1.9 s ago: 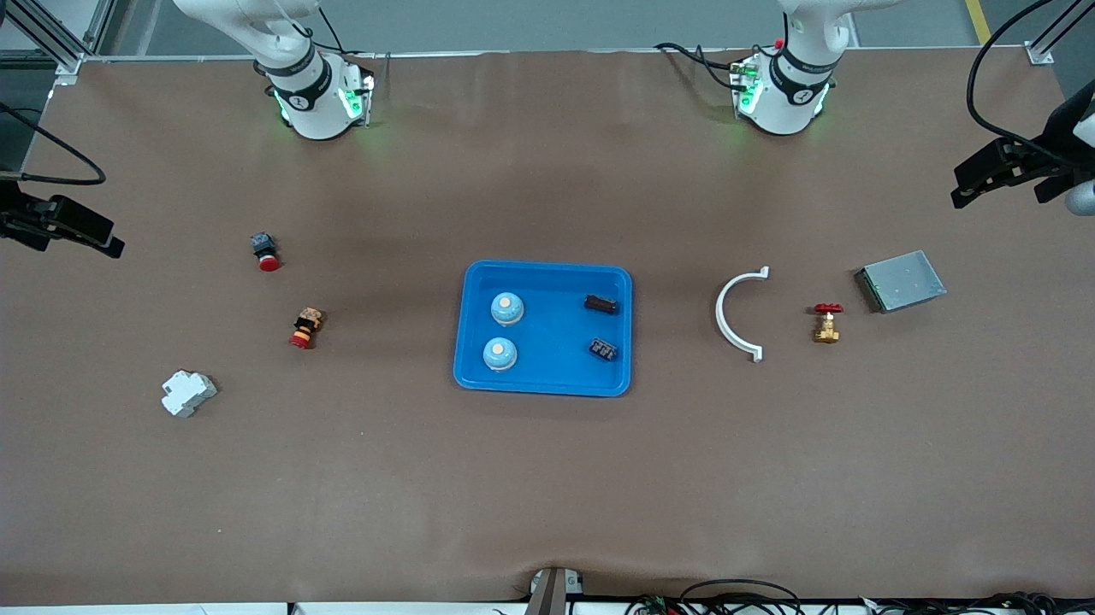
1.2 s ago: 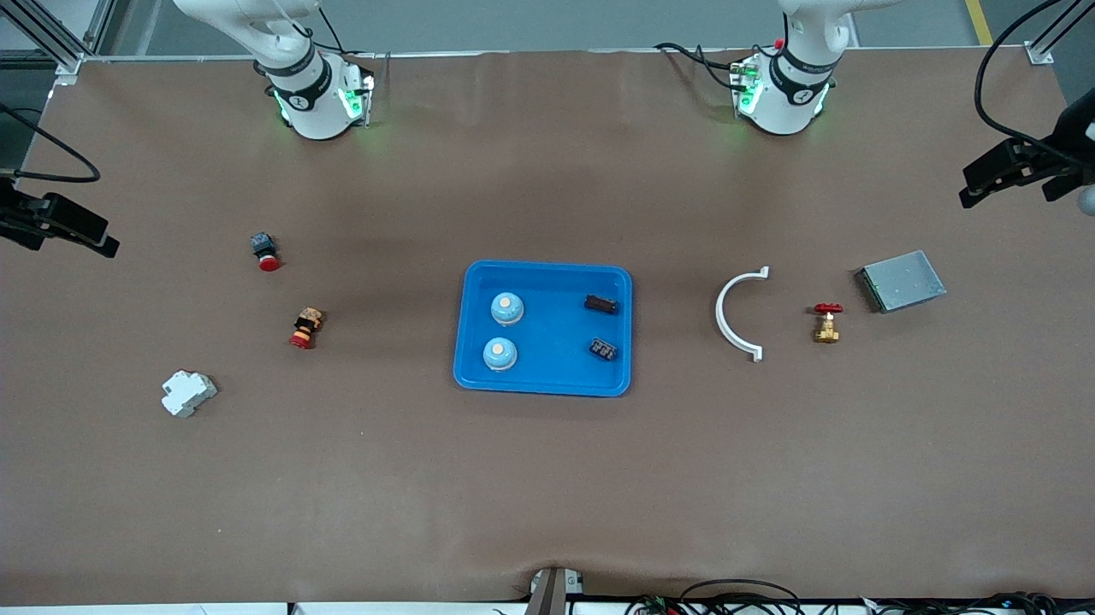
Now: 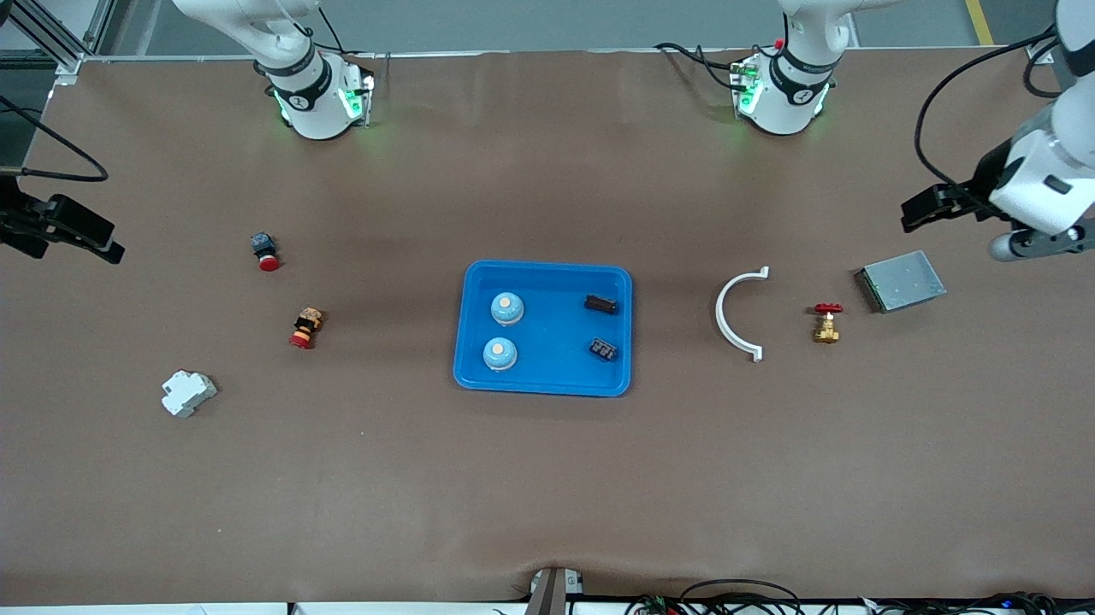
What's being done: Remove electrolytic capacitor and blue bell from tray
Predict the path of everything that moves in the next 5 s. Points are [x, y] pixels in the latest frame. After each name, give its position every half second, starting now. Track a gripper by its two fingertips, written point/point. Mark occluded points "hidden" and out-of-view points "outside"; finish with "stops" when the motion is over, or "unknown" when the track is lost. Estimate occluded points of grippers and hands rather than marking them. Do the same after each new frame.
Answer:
robot's left gripper: [908, 227]/[974, 216] [865, 240]/[925, 223] [837, 259]/[889, 237] [809, 273]/[852, 245] [791, 289]/[824, 257] [742, 303]/[768, 266] [674, 325]/[693, 283] [618, 338]/[629, 296] [601, 327]/[609, 293] [600, 322]/[607, 293] [599, 320]/[604, 300]
robot's right gripper: [49, 253]/[119, 257] [83, 256]/[154, 257] [182, 241]/[250, 245] [307, 228]/[370, 236] [391, 256]/[449, 262] [422, 270]/[475, 275] [456, 288]/[506, 292] [474, 307]/[520, 310] [478, 311]/[523, 314] stops

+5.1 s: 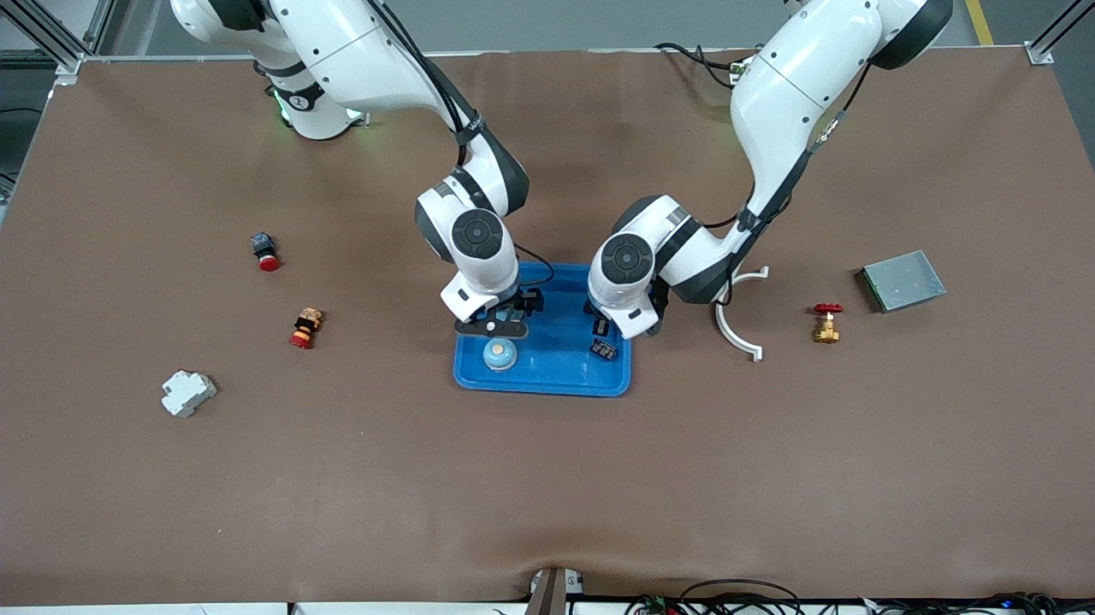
light blue bell: hidden hidden hidden hidden hidden hidden [229, 347] [235, 371] [244, 390] [251, 390] [253, 389]
robot's left gripper: [600, 318]/[603, 301] [603, 331]/[606, 317] [666, 335]/[670, 321] [768, 329]/[774, 315] [777, 323]/[782, 310] [777, 337]/[787, 309] [769, 356]/[785, 311] [668, 345]/[693, 304] [620, 357]/[647, 319] [619, 361]/[647, 324] [597, 360]/[622, 326]
robot's right gripper: [484, 309]/[528, 311] [484, 308]/[526, 311] [486, 307]/[529, 308] [494, 308]/[524, 309] [492, 304]/[522, 306] [409, 297]/[446, 293] [233, 343]/[271, 326] [198, 384]/[232, 365] [230, 393]/[260, 375] stops

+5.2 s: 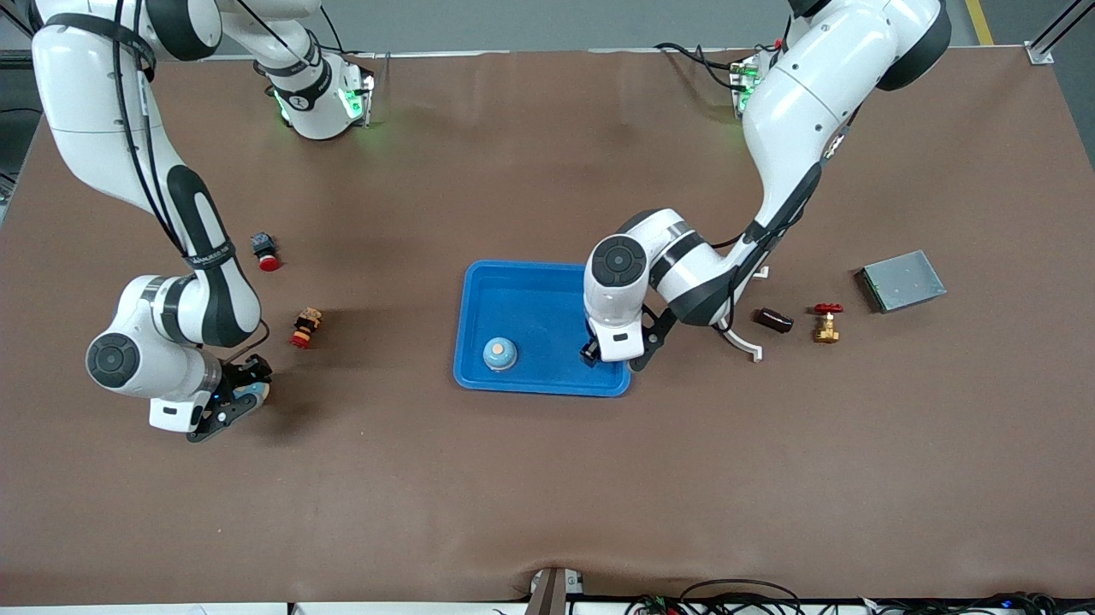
robot's left gripper: [595, 358]/[617, 326] [593, 361]/[609, 334] [597, 361]/[604, 348] [662, 407]/[667, 390] [770, 413]/[774, 395] [837, 404]/[844, 387] [908, 394]/[917, 377] [907, 367]/[916, 352] [885, 361]/[893, 346] [876, 374]/[885, 357] [902, 399]/[923, 359]
robot's right gripper: [237, 397]/[265, 379] [238, 398]/[267, 380] [231, 402]/[270, 377] [238, 384]/[282, 366] [273, 370]/[320, 362] [342, 352]/[389, 357] [397, 354]/[443, 364] [449, 347]/[493, 359] [463, 346]/[506, 357] [471, 349]/[514, 359] [475, 349]/[518, 358]

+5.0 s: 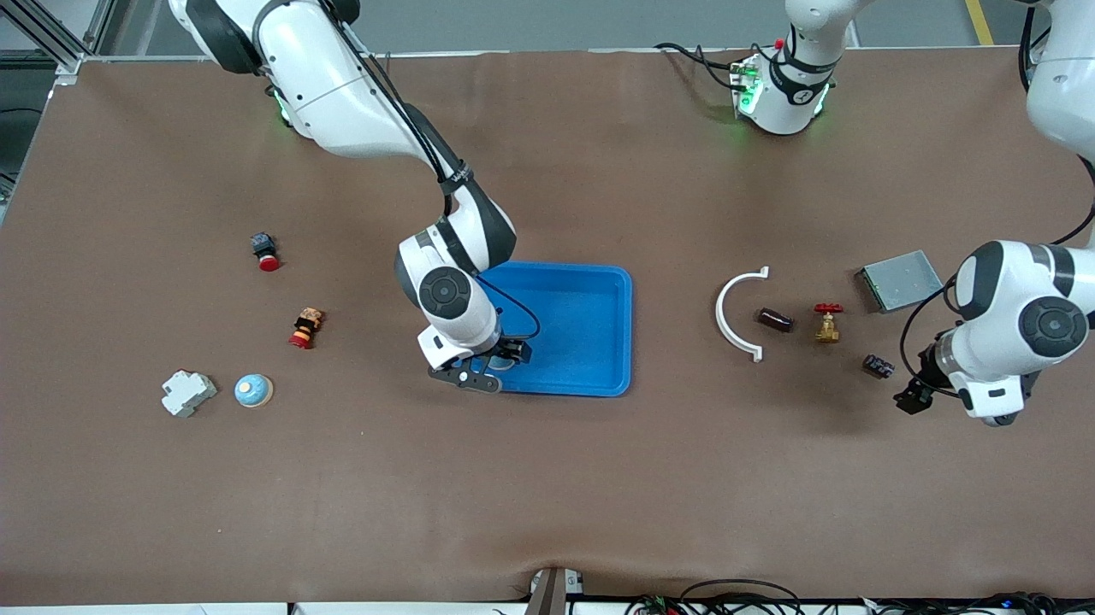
light blue bell: [500, 354] [500, 354] [500, 354] [494, 350] [446, 335] [357, 345] [346, 360] [335, 373] [333, 381] stops
robot's left gripper: [901, 399]/[923, 359] [924, 403]/[961, 370] [948, 380]/[1001, 351] [962, 351]/[1022, 326] [962, 344]/[1028, 325] [958, 332]/[1025, 315] [960, 327]/[1028, 312] [961, 320]/[1031, 305] [966, 309]/[1038, 293] [938, 276]/[1012, 263] [941, 237]/[1014, 228]
robot's right gripper: [475, 349]/[518, 358] [481, 349]/[523, 357] [488, 353]/[518, 359] [487, 349]/[517, 355] [428, 324]/[464, 326] [334, 348]/[369, 343] [324, 365]/[357, 358] [323, 375]/[355, 370] [317, 385]/[348, 378] [324, 387]/[354, 380] [314, 389]/[357, 379]

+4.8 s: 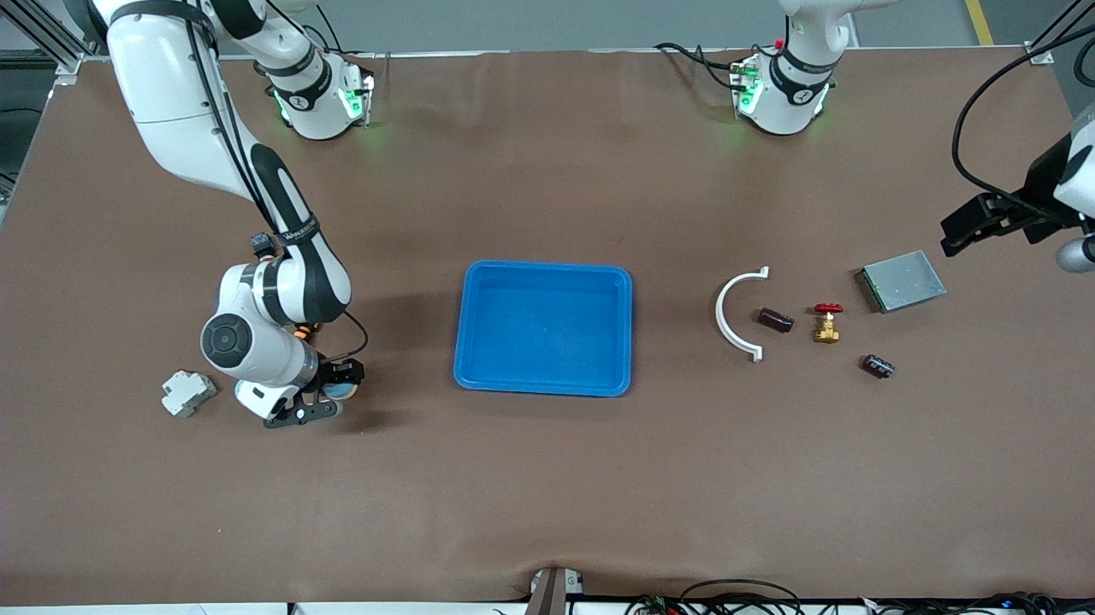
robot's left gripper: [948, 251]/[1024, 238] [956, 221]/[1029, 215] [923, 208]/[997, 207] [925, 199]/[1000, 197] [930, 179]/[1007, 176] [929, 181]/[1006, 179] [921, 186]/[996, 184] [921, 186]/[996, 184] [927, 186]/[1001, 183] stops
robot's right gripper: [321, 387]/[356, 379] [311, 380]/[355, 370] [277, 334]/[327, 324] [207, 281]/[265, 271] [111, 250]/[175, 246] [91, 244]/[157, 241] [92, 245]/[156, 242] [96, 246]/[159, 242] [94, 248]/[158, 244] [56, 252]/[123, 251] [36, 242]/[104, 243]

